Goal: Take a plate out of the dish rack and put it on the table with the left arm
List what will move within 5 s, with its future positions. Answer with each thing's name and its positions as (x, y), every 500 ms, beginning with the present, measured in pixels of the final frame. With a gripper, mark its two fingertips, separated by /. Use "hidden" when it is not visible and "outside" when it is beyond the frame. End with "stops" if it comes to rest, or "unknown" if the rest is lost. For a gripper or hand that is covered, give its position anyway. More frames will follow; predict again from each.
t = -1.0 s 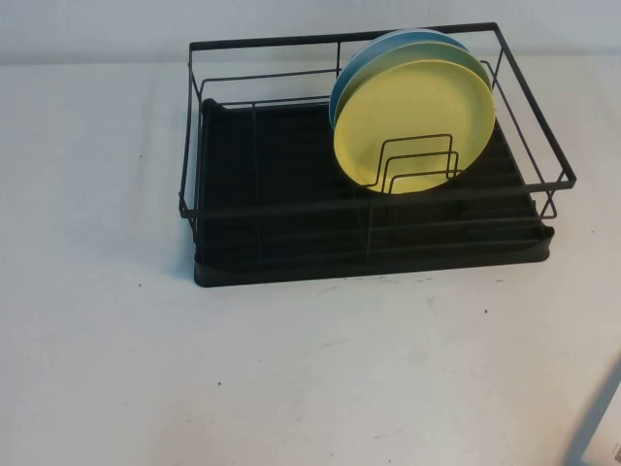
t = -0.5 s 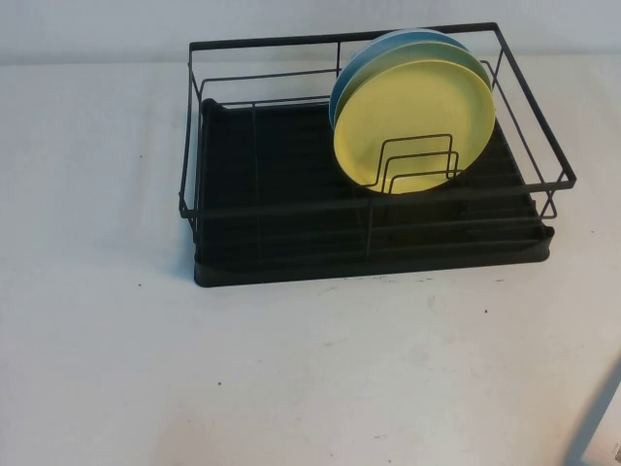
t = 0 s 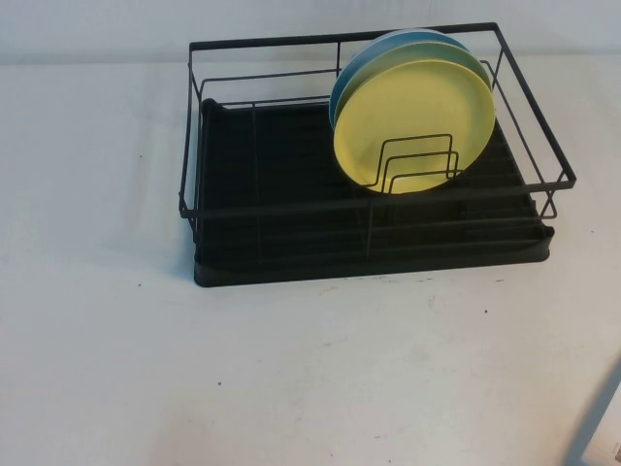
yellow plate: (414, 126) (414, 126) (414, 126) (414, 126) (414, 126) (414, 126) (414, 126) (414, 126) (414, 126) (419, 113) (433, 85)
robot's left gripper: outside outside outside outside (17, 311)/(17, 311) (190, 149)/(190, 149) (301, 49)/(324, 76) (369, 70)/(384, 101) (373, 74)/(390, 101) (381, 89)/(384, 94) outside

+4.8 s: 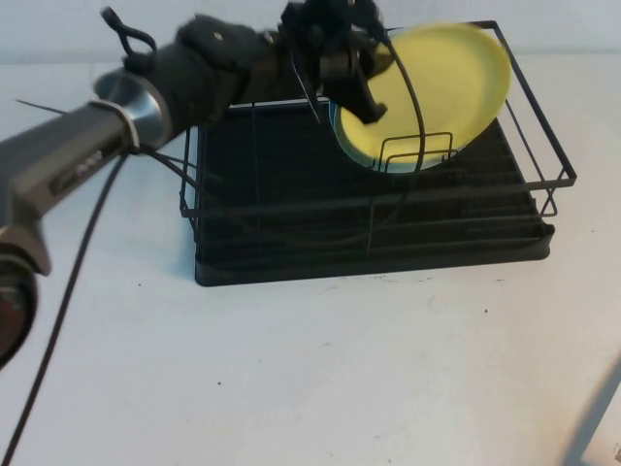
yellow plate: (426, 93) (442, 73) (390, 288) (350, 358) (352, 360) (355, 363) stops
robot's left gripper: (383, 52)/(387, 57) (377, 18)/(382, 23) (320, 209)/(325, 210) (295, 321)/(299, 322) (269, 305)/(296, 317) (217, 262)/(232, 270) (134, 298)/(135, 298) (54, 439)/(54, 439) (24, 421)/(25, 422) (8, 441)/(8, 441) outside

